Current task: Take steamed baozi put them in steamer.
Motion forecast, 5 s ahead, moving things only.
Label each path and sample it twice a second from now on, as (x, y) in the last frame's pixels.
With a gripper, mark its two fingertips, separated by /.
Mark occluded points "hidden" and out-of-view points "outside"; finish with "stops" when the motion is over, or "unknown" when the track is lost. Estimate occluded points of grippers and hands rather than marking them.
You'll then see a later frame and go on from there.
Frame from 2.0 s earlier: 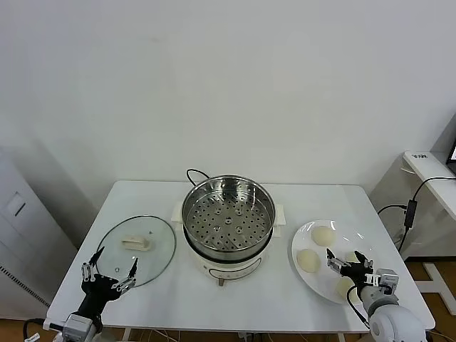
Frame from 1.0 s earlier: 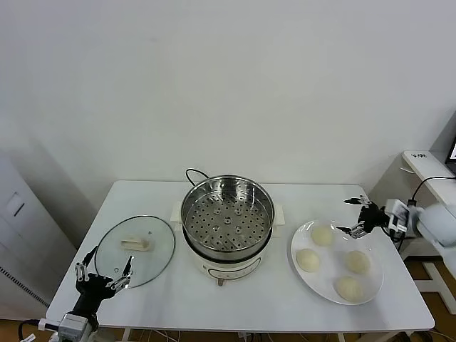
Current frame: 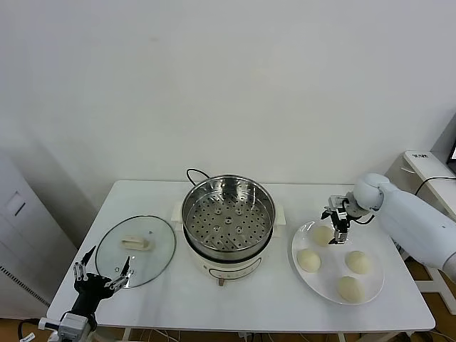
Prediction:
white baozi: (323, 236) (322, 236) (321, 223) (275, 188) (248, 183) (234, 197) (228, 202) stops
robot's left gripper: (95, 251)/(127, 260) (93, 252)/(125, 262) (91, 249)/(124, 258) (90, 245)/(123, 254) (89, 245)/(123, 254) (88, 246)/(122, 255) (88, 247)/(121, 256) (87, 244)/(121, 252) (86, 247)/(120, 255) (84, 251)/(118, 259) (84, 253)/(118, 261)
robot's right gripper: (322, 221)/(328, 245) (324, 228)/(329, 244) (317, 202)/(322, 215) (261, 167)/(270, 178) (225, 188)/(238, 194) (222, 200)/(238, 205) (217, 177)/(240, 191) (289, 166)/(299, 189) (313, 223)/(323, 247) (309, 245)/(318, 269) (307, 251)/(313, 270)

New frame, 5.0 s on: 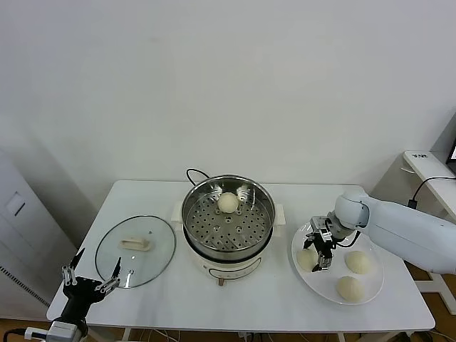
white baozi: (308, 259) (311, 244) (270, 229) (228, 215) (206, 215) stops
white baozi: (349, 289) (349, 289) (349, 289) (349, 289) (349, 289) (349, 289) (349, 289) (349, 289) (349, 289) (349, 288) (326, 242)
robot's left gripper: (84, 253)/(118, 261) (84, 250)/(118, 258) (86, 244)/(120, 253) (82, 244)/(117, 252) (83, 245)/(118, 252) (86, 243)/(120, 251) (87, 240)/(121, 248) (88, 244)/(122, 252) (86, 247)/(120, 255) stops
robot's right gripper: (307, 251)/(313, 270) (311, 231)/(315, 241) (275, 194)/(279, 205) (224, 208)/(225, 221) (206, 210)/(206, 227) (224, 187)/(224, 212) (300, 189)/(308, 214) (334, 243)/(347, 269) (342, 269)/(357, 296) (345, 278)/(356, 297) (339, 242)/(346, 256)

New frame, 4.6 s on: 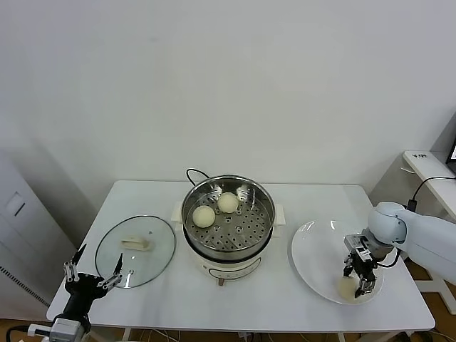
white baozi: (349, 288) (320, 231) (277, 205) (236, 227) (228, 239) stops
white baozi: (358, 262) (358, 262) (358, 262) (358, 262) (358, 262) (358, 262) (358, 262) (358, 261) (358, 259) (358, 256) (319, 240)
robot's left gripper: (86, 249)/(120, 257) (85, 245)/(120, 254) (85, 244)/(120, 251) (82, 245)/(117, 251) (85, 244)/(120, 251) (86, 241)/(121, 249) (90, 238)/(124, 246) (89, 239)/(123, 247) (88, 242)/(123, 250) (87, 242)/(122, 250) (86, 239)/(121, 246)
robot's right gripper: (346, 279)/(355, 295) (330, 223)/(337, 237) (263, 196)/(275, 207) (222, 232)/(238, 235) (217, 234)/(246, 235) (261, 177)/(282, 196) (337, 204)/(349, 228) (352, 239)/(362, 265) (353, 250)/(361, 273) (354, 250)/(358, 263) (301, 190)/(303, 202)

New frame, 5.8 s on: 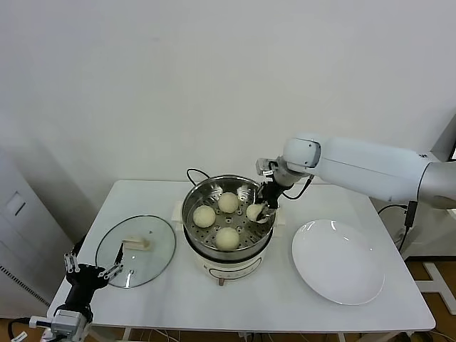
robot's left gripper: (86, 240)/(121, 247) (87, 240)/(121, 248) (89, 236)/(124, 244) (95, 230)/(129, 238) (99, 227)/(133, 237) (96, 233)/(128, 246) (116, 237)/(132, 254) (131, 237)/(136, 254) (129, 228)/(132, 245) (131, 224)/(133, 235) (130, 229)/(131, 230)
robot's right gripper: (256, 209)/(258, 221) (251, 209)/(254, 226) (248, 184)/(247, 208) (276, 131)/(257, 146) (334, 176)/(310, 176) (376, 229)/(348, 225) (389, 254)/(357, 249) (402, 266)/(369, 259) (408, 273)/(374, 265) (410, 277)/(377, 268) (412, 276)/(378, 268)

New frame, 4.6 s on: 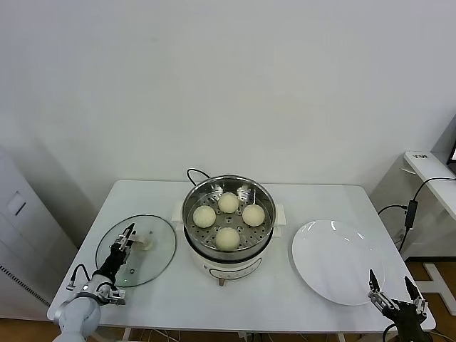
glass lid with cream handle: (136, 250) (129, 247) (109, 210) (172, 209) (227, 212) stops
robot's left gripper: (132, 225)/(133, 234) (127, 227)/(127, 229) (101, 191)/(102, 192) (162, 185)/(162, 187) (215, 187)/(215, 189) (224, 189)/(224, 190) (224, 187)/(224, 189) (224, 189)/(224, 195) (216, 187)/(222, 205) (188, 177)/(204, 198) (159, 177)/(187, 193)
robot's right gripper: (411, 277)/(377, 268) (411, 275)/(377, 267) (404, 273)/(371, 266) (408, 283)/(375, 276) (415, 291)/(381, 283) (419, 294)/(384, 286) (423, 296)/(387, 288) (423, 294)/(388, 287) (421, 291)/(386, 284) (414, 274)/(380, 268) (393, 252)/(362, 247)

